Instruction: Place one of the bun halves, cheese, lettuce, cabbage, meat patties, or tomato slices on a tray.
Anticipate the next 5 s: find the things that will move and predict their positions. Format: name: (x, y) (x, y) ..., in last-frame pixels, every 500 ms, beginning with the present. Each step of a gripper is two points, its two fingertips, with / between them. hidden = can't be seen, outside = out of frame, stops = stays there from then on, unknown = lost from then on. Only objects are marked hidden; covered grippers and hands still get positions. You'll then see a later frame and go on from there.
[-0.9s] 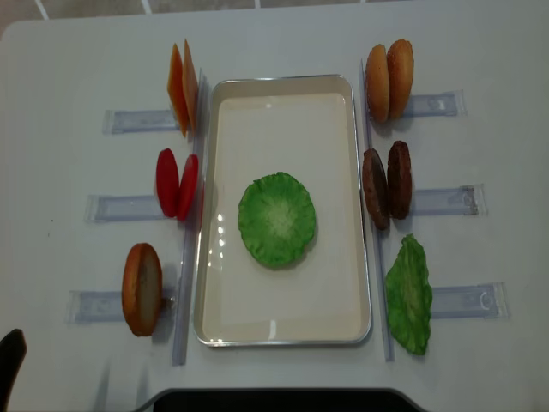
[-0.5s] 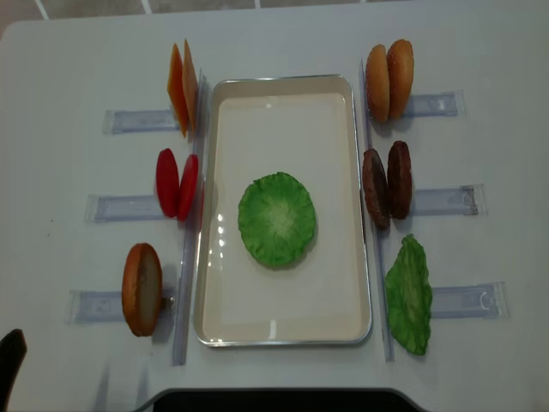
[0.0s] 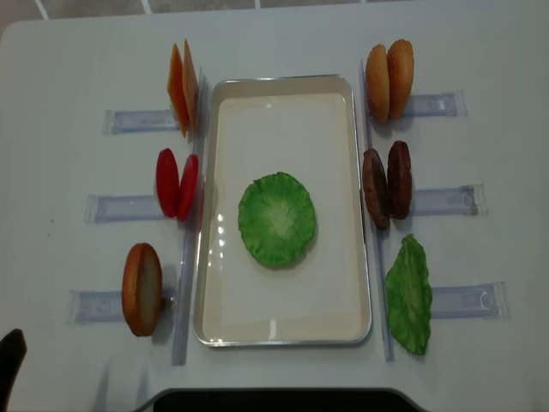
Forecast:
red tomato slice: (188, 187) (188, 187) (188, 187) (188, 187) (188, 187) (190, 184) (198, 169) (206, 153) (238, 171) (271, 190) (289, 204)
black gripper: (0, 336)/(20, 330) (2, 330)/(15, 319) (54, 180)/(82, 172) (100, 134)/(134, 127) (142, 157)/(175, 149) (178, 174)/(209, 165) (189, 166)/(209, 160) (200, 157)/(209, 155) (232, 176)/(240, 172) (265, 195)/(272, 191) (283, 209)/(291, 204)

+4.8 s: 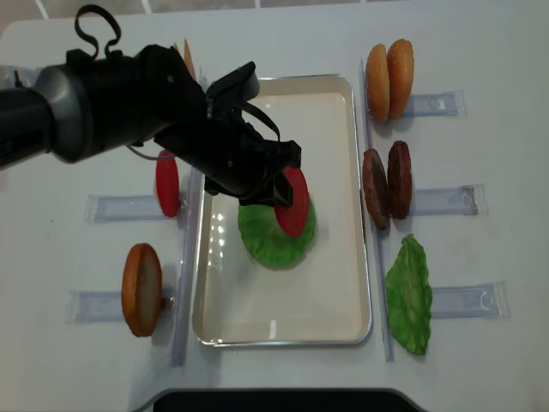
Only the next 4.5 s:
red tomato slice: (291, 202) (287, 207) (283, 212) (276, 219) stops
black gripper: (285, 207)/(292, 202) (281, 211)/(289, 206) (278, 215)/(287, 211) (238, 204)/(265, 201) (186, 165)/(224, 161) (124, 126)/(167, 120) (63, 246)/(92, 237) (2, 366)/(18, 354) (0, 341)/(17, 333) (0, 336)/(19, 330)

